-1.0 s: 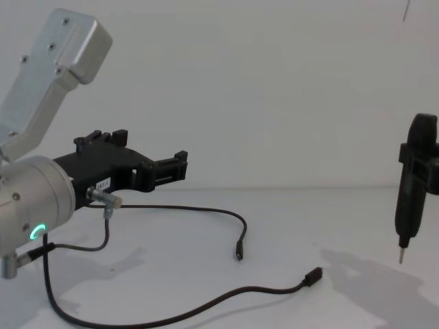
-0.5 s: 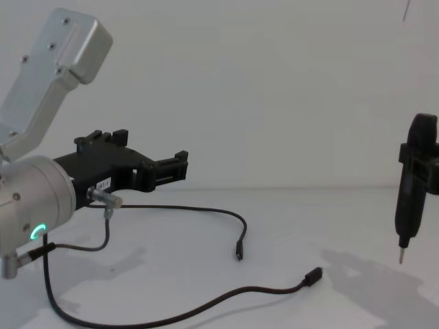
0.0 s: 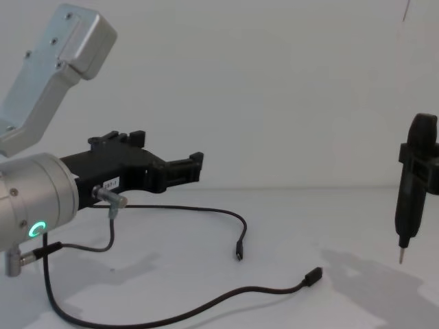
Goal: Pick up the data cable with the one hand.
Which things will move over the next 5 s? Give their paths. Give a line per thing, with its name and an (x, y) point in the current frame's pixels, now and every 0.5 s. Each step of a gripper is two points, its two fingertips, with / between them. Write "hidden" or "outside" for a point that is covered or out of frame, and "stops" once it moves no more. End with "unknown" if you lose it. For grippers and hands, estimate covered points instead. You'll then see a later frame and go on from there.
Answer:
black data cable: (155, 263) (155, 263) (155, 263) (155, 263) (153, 262) (150, 260) (148, 252) (145, 242) (147, 233) (148, 228) (149, 227)
black tester pen: (414, 182) (414, 182) (414, 182) (414, 182) (414, 182) (414, 182) (414, 182) (414, 182) (412, 180) (388, 145) (371, 136)
left gripper: (139, 138)/(199, 160) (163, 169)/(216, 196) (179, 217)/(227, 251) (195, 258)/(238, 299) (209, 279)/(240, 312) (222, 286)/(237, 302) (221, 270)/(229, 280) (215, 249)/(220, 256) (217, 223)/(220, 229) (219, 211)/(222, 217) (220, 208)/(223, 213)
right gripper: (405, 154)/(423, 150) (405, 154)/(423, 150) (405, 154)/(423, 150) (405, 154)/(423, 150) (405, 154)/(423, 150) (405, 154)/(423, 150) (405, 154)/(423, 150) (405, 154)/(423, 150) (403, 151)/(421, 148) (381, 116)/(402, 114) (365, 107)/(386, 106)

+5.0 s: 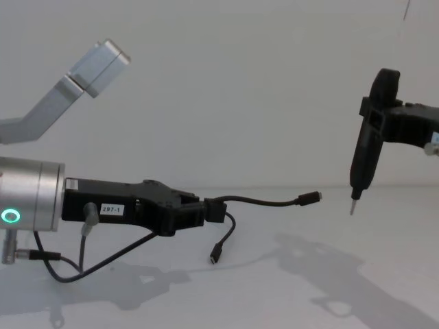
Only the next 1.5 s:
black tester pen: (371, 136) (361, 130) (351, 124) (341, 119)
right gripper: (365, 107)/(386, 106) (355, 101)/(376, 100) (345, 94)/(366, 94) (335, 88)/(355, 88)

